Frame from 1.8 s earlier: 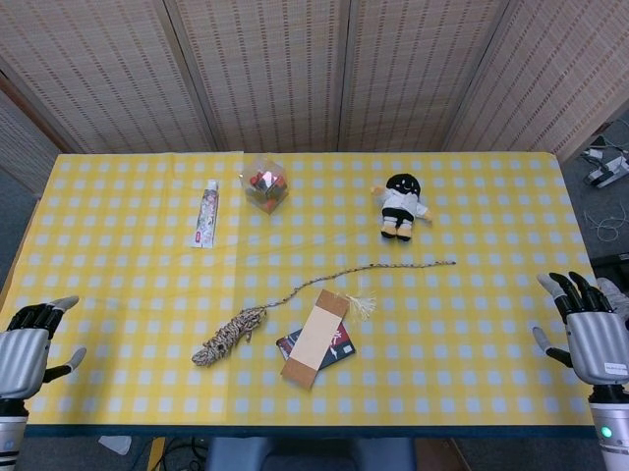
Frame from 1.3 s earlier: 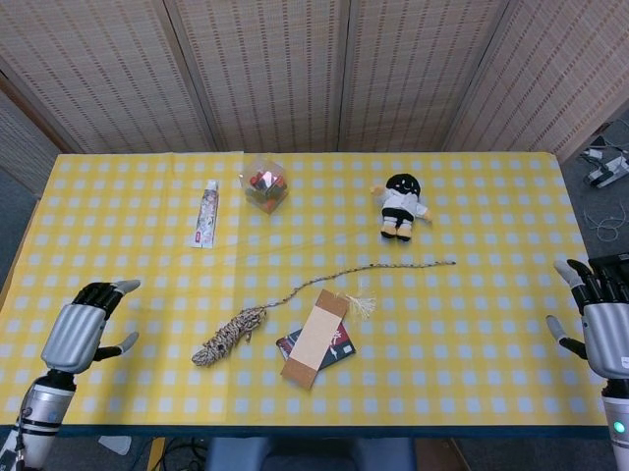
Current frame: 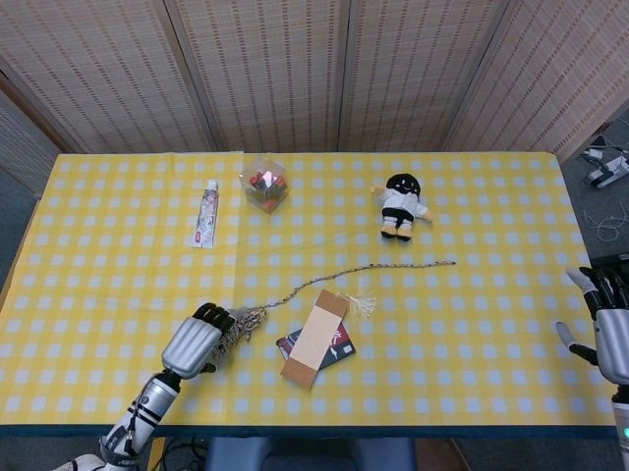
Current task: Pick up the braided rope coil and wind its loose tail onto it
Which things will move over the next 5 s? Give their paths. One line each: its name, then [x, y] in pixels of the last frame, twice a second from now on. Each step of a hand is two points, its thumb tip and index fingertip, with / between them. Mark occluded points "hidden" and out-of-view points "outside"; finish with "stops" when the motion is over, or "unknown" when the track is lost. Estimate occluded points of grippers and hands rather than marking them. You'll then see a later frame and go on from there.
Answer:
braided rope coil: [232, 336] [233, 329] [227, 322] [227, 322] [228, 322] [229, 314] [223, 293] [216, 267] [215, 258] [218, 266] [219, 273]
left robot hand: [218, 359]/[245, 310] [213, 347]/[234, 301] [203, 333]/[214, 292] [207, 332]/[216, 306] [208, 332]/[215, 311] [212, 330]/[213, 308] [216, 311]/[207, 290] [213, 286]/[201, 265] [214, 277]/[200, 255] [215, 286]/[203, 263] [216, 293]/[204, 269]
right robot hand: [558, 324]/[568, 270] [562, 326]/[572, 272] [564, 327]/[575, 273] [568, 329]/[579, 274] [569, 330]/[581, 276] [571, 330]/[583, 276] [565, 327]/[576, 273] [532, 311]/[533, 270] [466, 286]/[456, 264] [414, 270]/[403, 251] [397, 268]/[387, 251]

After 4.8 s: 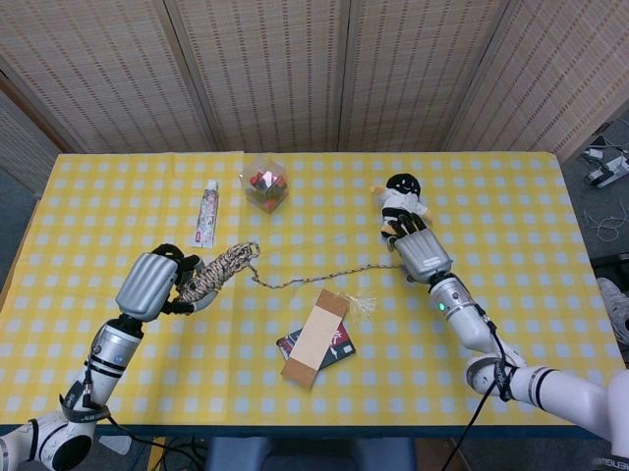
braided rope coil: [219, 272] [218, 274] [216, 275] [215, 275] [214, 276] [213, 276] [208, 268] [200, 237] [234, 235] [257, 258] [280, 268]
left robot hand: [216, 291]/[204, 268] [215, 295]/[204, 270] [213, 295]/[202, 271] [212, 295]/[201, 273] [211, 296]/[200, 273] [210, 296]/[200, 273] [207, 287]/[196, 266] [202, 257]/[189, 240] [237, 251]/[223, 235] [267, 272]/[254, 247] [275, 287]/[266, 265]
right robot hand: [402, 267]/[390, 248] [390, 269]/[381, 254] [383, 269]/[375, 255] [381, 269]/[374, 257] [380, 268]/[374, 260] [379, 267]/[375, 262] [378, 266]/[374, 262] [371, 267]/[366, 261] [304, 270]/[298, 264] [268, 246]/[260, 238] [293, 201]/[288, 194]

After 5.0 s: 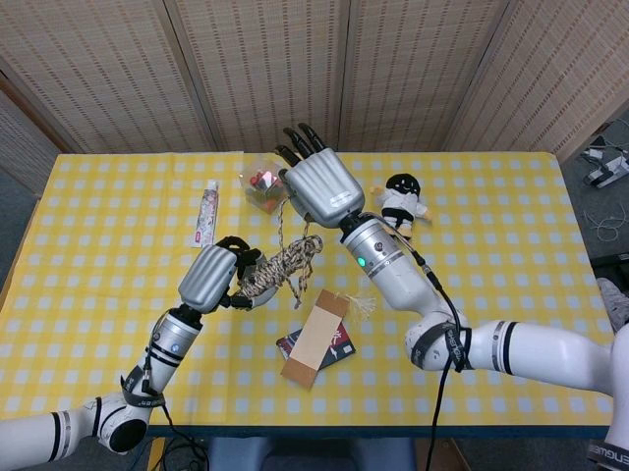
braided rope coil: [280, 268] [283, 268] [267, 244] [238, 220] [220, 211] [222, 223] [239, 257] [260, 274] [264, 273] [268, 279] [269, 279]
left robot hand: [275, 287]/[266, 265] [279, 289]/[270, 264] [264, 267]/[253, 242] [238, 244]/[225, 221] [222, 234]/[207, 213] [225, 243]/[210, 222] [246, 270]/[234, 245] [258, 291]/[253, 264] [255, 290]/[252, 263] [258, 296]/[254, 269] [257, 297]/[255, 268]
right robot hand: [293, 201]/[288, 194] [300, 214]/[296, 208] [315, 242]/[312, 236] [327, 275]/[323, 269] [319, 293]/[314, 288] [289, 288]/[283, 281] [255, 264]/[250, 255] [258, 238]/[254, 232] [272, 235]/[268, 229] [281, 231]/[277, 224] [287, 228]/[283, 221]

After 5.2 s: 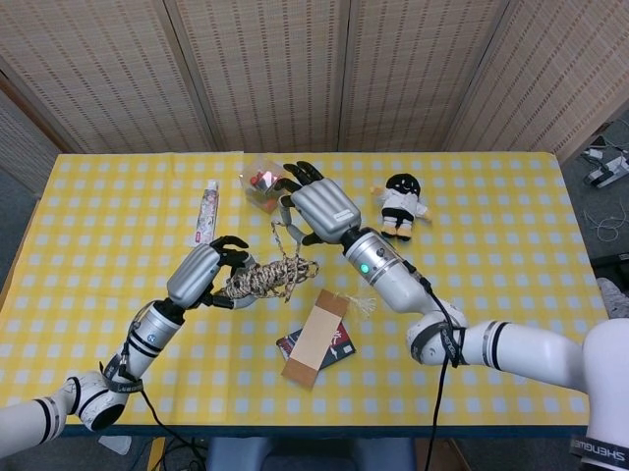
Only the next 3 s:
braided rope coil: [268, 278] [265, 267] [260, 251] [250, 238] [235, 227] [224, 227] [214, 227]
left robot hand: [255, 295]/[255, 267] [252, 285]/[249, 255] [247, 271]/[243, 241] [240, 258]/[233, 230] [228, 248]/[219, 219] [216, 246]/[206, 218] [207, 246]/[197, 217]
right robot hand: [289, 228]/[285, 221] [290, 238]/[285, 231] [285, 252]/[278, 240] [290, 264]/[278, 240] [319, 269]/[292, 216] [397, 270]/[377, 217] [471, 285]/[464, 228]

